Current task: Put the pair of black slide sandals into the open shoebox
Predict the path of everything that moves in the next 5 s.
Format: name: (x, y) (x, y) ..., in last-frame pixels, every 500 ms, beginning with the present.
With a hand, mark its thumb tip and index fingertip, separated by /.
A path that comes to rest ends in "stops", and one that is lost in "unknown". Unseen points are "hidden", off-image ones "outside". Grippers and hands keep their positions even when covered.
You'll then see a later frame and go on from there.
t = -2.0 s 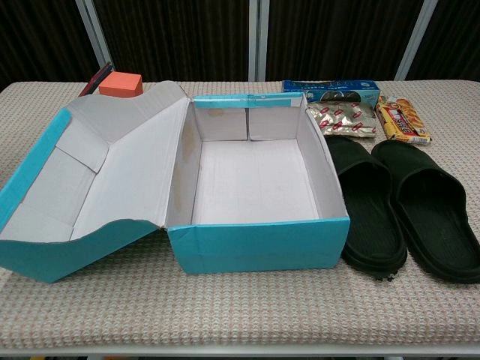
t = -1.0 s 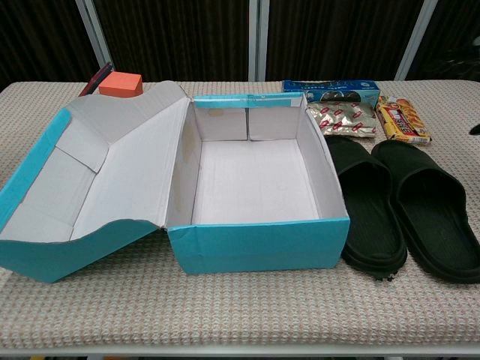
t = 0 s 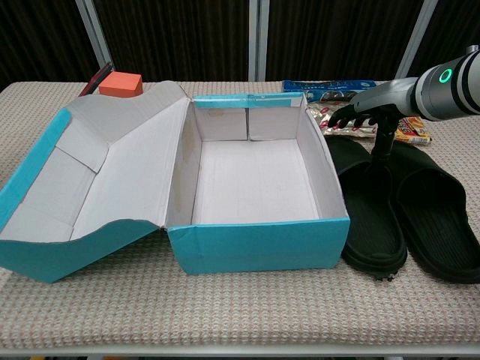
black slide sandal: (365, 202) (365, 202) (365, 202) (365, 202) (367, 192) (375, 145) (405, 47) (291, 47) (215, 98) (187, 128) (189, 140)
five-fingered robot hand: (370, 171)/(329, 126) (361, 174)/(320, 128) (361, 173)/(321, 130) (361, 173)/(322, 133) (368, 155)/(334, 128) (390, 114)/(359, 75) (427, 11)/(397, 0) (319, 29)/(294, 0) (243, 71)/(218, 36) (213, 98)/(188, 61) (212, 111)/(188, 76)

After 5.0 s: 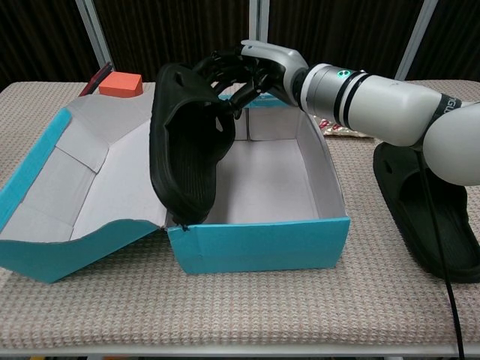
black slide sandal: (189, 141) (193, 145) (203, 158) (205, 168) stops
five-fingered robot hand: (211, 112)/(187, 76) (215, 122)/(195, 84) (225, 137)/(202, 99) (226, 146)/(207, 107) (228, 146)/(208, 95) (250, 127)/(223, 57) (365, 87)/(325, 16) (475, 146)/(416, 90) (449, 180)/(398, 126) (440, 182)/(393, 131) (436, 186)/(389, 138)

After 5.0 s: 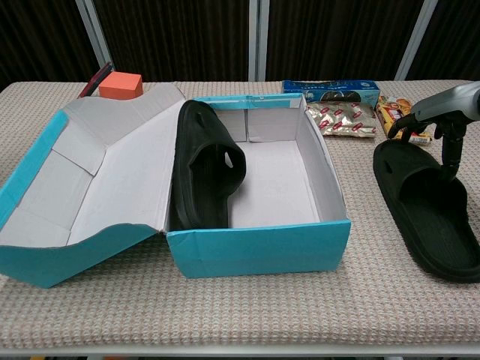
black slide sandal: (429, 211) (430, 213) (431, 215) (421, 205) (407, 165) (380, 93) (314, 98) (284, 126) (279, 147) (277, 159) (275, 163)
five-fingered robot hand: (436, 185)/(389, 137) (437, 188)/(391, 146) (433, 182)/(394, 145) (425, 171)/(391, 135) (420, 132)/(390, 92) (407, 62)/(376, 13) (339, 75)/(312, 25) (309, 102)/(282, 56) (305, 124)/(274, 79) (298, 133)/(265, 89) (291, 142)/(262, 94)

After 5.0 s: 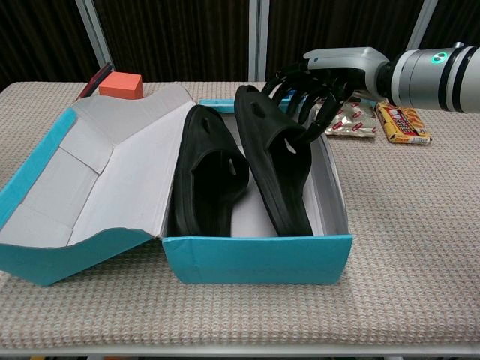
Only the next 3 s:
black slide sandal: (275, 163) (277, 172) (277, 172) (283, 182) stops
five-fingered robot hand: (291, 142)/(262, 94) (290, 123)/(255, 60) (247, 117)/(221, 51) (245, 136)/(219, 75) (268, 100)/(239, 23) (373, 106)/(335, 7) outside

